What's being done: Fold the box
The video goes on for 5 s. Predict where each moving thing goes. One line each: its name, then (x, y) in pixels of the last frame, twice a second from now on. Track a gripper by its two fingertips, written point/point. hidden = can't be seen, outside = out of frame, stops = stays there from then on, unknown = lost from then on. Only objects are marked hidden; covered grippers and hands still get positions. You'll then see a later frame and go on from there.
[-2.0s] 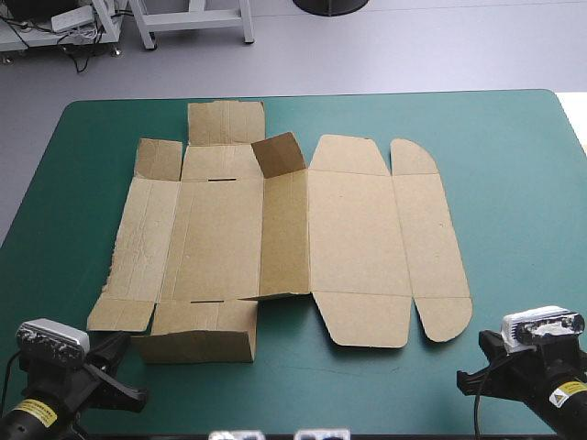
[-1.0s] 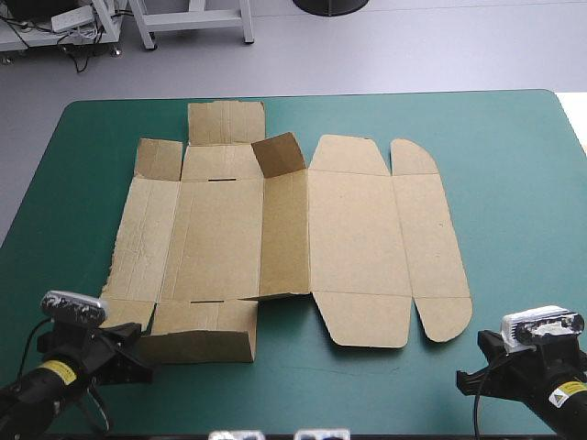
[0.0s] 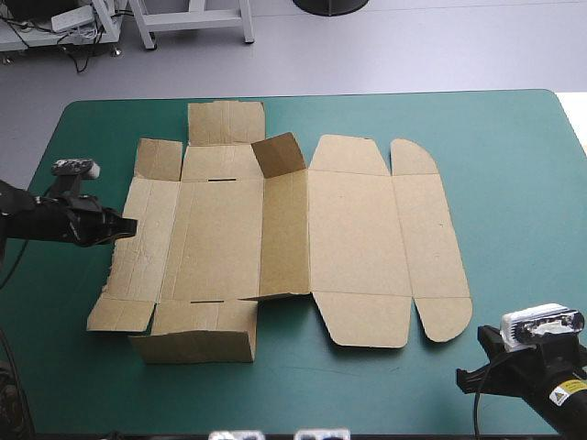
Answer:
brown cardboard box: (283, 236) (283, 236) (286, 234) (289, 233) (315, 227) (327, 226) (336, 225) (334, 226) (340, 228) (361, 205) (344, 250)
left gripper: (134, 230)/(137, 224) (132, 254)/(138, 246) (136, 255)/(143, 248) (141, 253)/(147, 248) (166, 248)/(172, 243) (185, 244)/(192, 240) (202, 242)/(209, 238) (187, 247)/(194, 243) (194, 231)/(200, 227) (213, 166)/(219, 162) (236, 148)/(240, 153)
right gripper: (478, 332)/(484, 326) (477, 334)/(483, 329) (476, 337)/(483, 331) (475, 337)/(482, 332) (474, 337)/(480, 332) (473, 337)/(479, 332) (472, 337)/(479, 332) (472, 337)/(479, 332) (472, 336)/(479, 331) (468, 322)/(474, 317) (475, 288)/(482, 282)

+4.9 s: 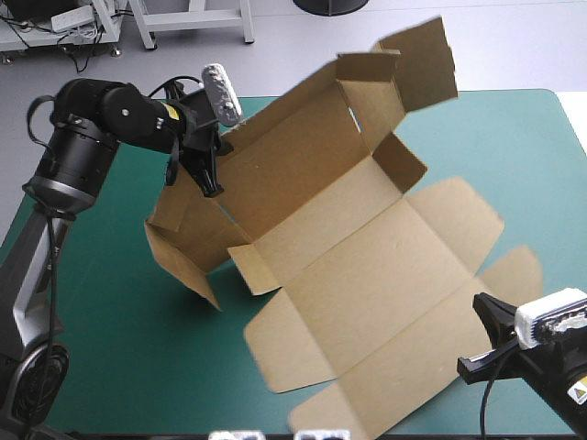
brown cardboard box: (350, 243) (319, 280) (321, 280) (322, 282) (320, 278) (306, 272) (297, 271) stops
left gripper: (228, 145)/(233, 148) (267, 161)/(268, 169) (279, 162)/(279, 170) (279, 167)/(279, 174) (274, 163)/(274, 170) (260, 154)/(261, 162) (257, 152)/(258, 159) (260, 153)/(261, 161) (261, 158)/(262, 165) (264, 161)/(265, 169) (267, 162)/(268, 169)
right gripper: (474, 299)/(481, 293) (480, 242)/(488, 235) (475, 160)/(480, 153) (461, 125)/(466, 120) (440, 121)/(444, 117) (419, 133)/(423, 129) (409, 155)/(412, 151) (403, 180)/(406, 175) (398, 196)/(401, 190) (394, 205)/(397, 199) (398, 190)/(402, 184)

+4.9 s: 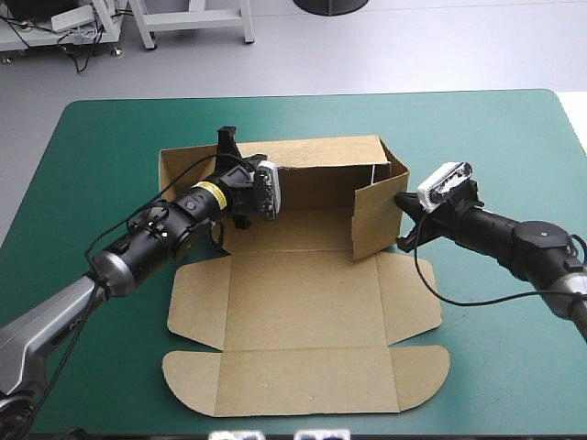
brown cardboard box: (297, 273) (301, 272) (306, 271) (310, 270) (308, 271) (305, 271) (303, 272) (303, 272) (303, 272) (303, 272) (307, 274)
left gripper: (267, 161)/(268, 169) (268, 162)/(269, 170) (269, 163)/(270, 170) (271, 164)/(271, 171) (271, 164)/(271, 171) (271, 163)/(271, 171) (271, 163)/(271, 170) (271, 164)/(271, 171) (271, 165)/(271, 172) (271, 166)/(271, 173) (278, 170)/(279, 178)
right gripper: (394, 200)/(398, 194) (408, 163)/(413, 157) (423, 125)/(427, 119) (437, 88)/(442, 82) (414, 115)/(418, 109) (391, 142)/(394, 137) (387, 177)/(390, 172) (387, 192)/(390, 186) (383, 200)/(388, 193) (377, 209)/(395, 191) (371, 200)/(393, 183)

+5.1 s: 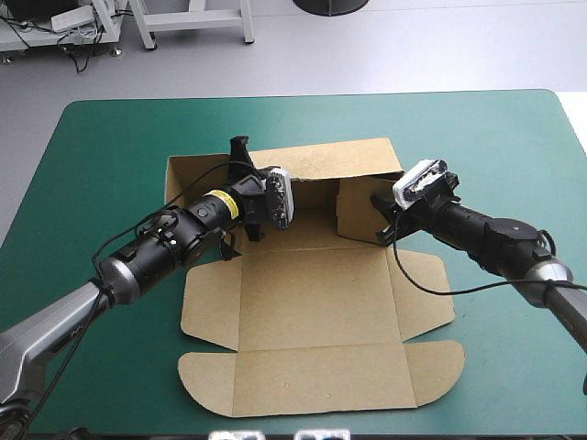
brown cardboard box: (308, 274) (306, 280) (303, 285) (303, 288) (305, 287) (306, 305) (336, 306) (347, 305) (358, 303) (356, 301) (353, 299)
left gripper: (280, 170)/(281, 179) (282, 170)/(283, 196) (285, 170)/(286, 214) (274, 173)/(285, 226) (241, 184)/(277, 229) (119, 172)/(157, 182) (92, 177)/(106, 182) (94, 178)/(109, 184) (97, 180)/(111, 185) stops
right gripper: (371, 198)/(393, 181) (369, 196)/(388, 183) (368, 195)/(383, 185) (368, 193)/(380, 186) (370, 192)/(382, 185) (370, 205)/(381, 198) (409, 204)/(421, 199) (401, 191)/(413, 187) (392, 179)/(405, 175) (388, 188)/(407, 182) (383, 198)/(409, 188)

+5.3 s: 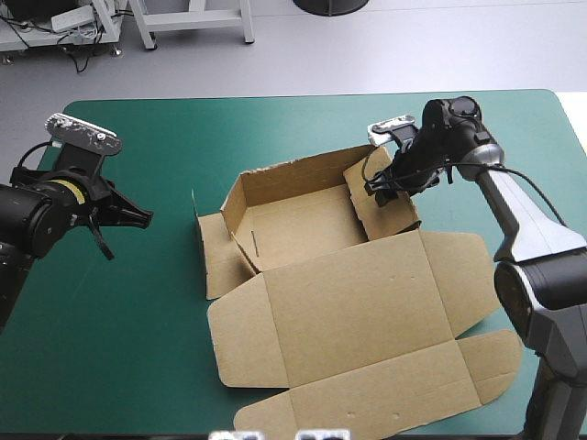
brown cardboard box: (352, 298) (356, 276) (362, 236) (374, 188) (363, 191) (362, 190) (364, 190) (360, 194) (355, 200) (351, 206) (344, 209)
left gripper: (101, 181)/(115, 186) (101, 181)/(115, 186) (97, 180)/(111, 185) (123, 177)/(128, 181) (166, 155)/(166, 161) (192, 145)/(192, 152) (224, 144)/(224, 151) (233, 150)/(237, 152) (235, 158)/(244, 152) (238, 165)/(252, 152) (237, 164)/(251, 152)
right gripper: (381, 203)/(410, 192) (391, 183)/(414, 174) (412, 132)/(425, 127) (455, 94)/(466, 92) (435, 95)/(448, 93) (430, 97)/(443, 94) (429, 97)/(441, 94) (417, 98)/(429, 96) (402, 100)/(414, 97) (388, 101)/(399, 99) (383, 105)/(395, 102)

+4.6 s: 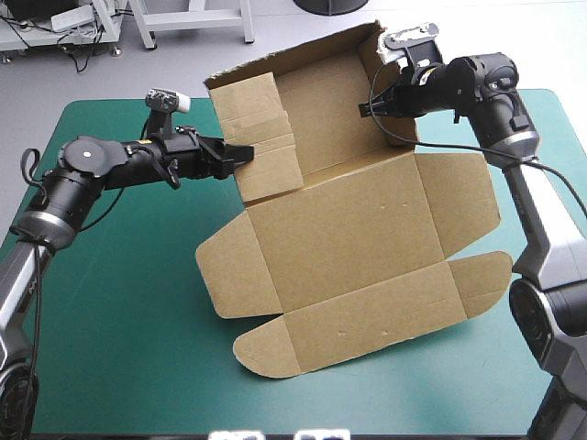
brown cardboard box: (349, 207) (343, 209) (336, 211) (332, 233) (329, 264) (317, 273) (319, 275) (325, 276) stops
left gripper: (238, 167)/(253, 152) (236, 163)/(250, 152) (234, 160)/(247, 151) (233, 170)/(245, 166) (232, 191)/(244, 190) (224, 197)/(235, 197) (226, 199)/(239, 200) (230, 201)/(249, 203) (224, 189)/(261, 198) (211, 152)/(233, 155) (180, 151)/(191, 149)
right gripper: (384, 102)/(396, 99) (383, 106)/(395, 103) (382, 110)/(393, 107) (378, 133)/(389, 130) (376, 168)/(388, 164) (369, 186)/(381, 181) (359, 191)/(384, 184) (350, 193)/(391, 182) (352, 184)/(388, 176) (361, 146)/(380, 144) (367, 143)/(382, 142)

